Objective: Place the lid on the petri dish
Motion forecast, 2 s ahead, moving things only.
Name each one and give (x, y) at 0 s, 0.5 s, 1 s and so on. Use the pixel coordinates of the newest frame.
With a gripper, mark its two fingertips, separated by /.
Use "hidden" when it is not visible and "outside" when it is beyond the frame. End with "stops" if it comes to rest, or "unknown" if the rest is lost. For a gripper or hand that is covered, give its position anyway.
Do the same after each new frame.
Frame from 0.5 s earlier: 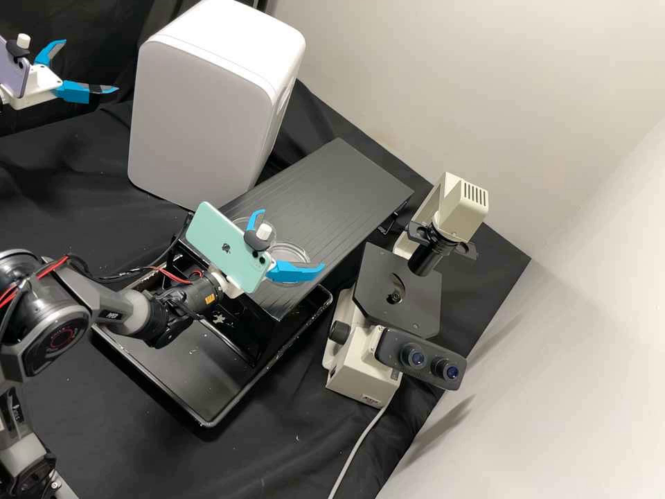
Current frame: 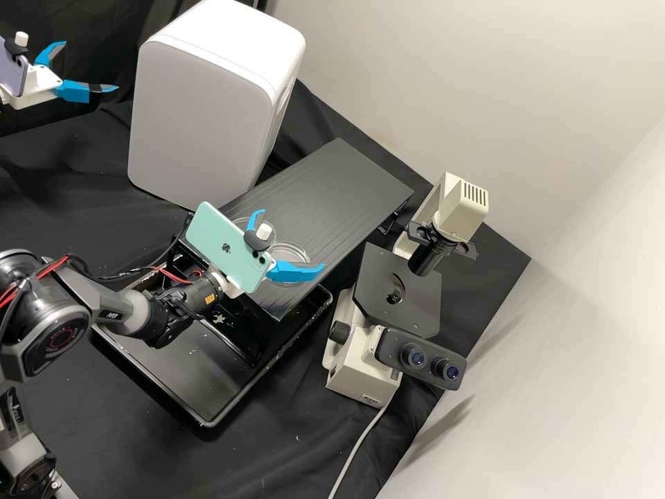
robot's left gripper: (110, 89)/(61, 50) (110, 90)/(62, 51) (130, 130)/(94, 86) (120, 166)/(100, 118) (106, 190)/(97, 137)

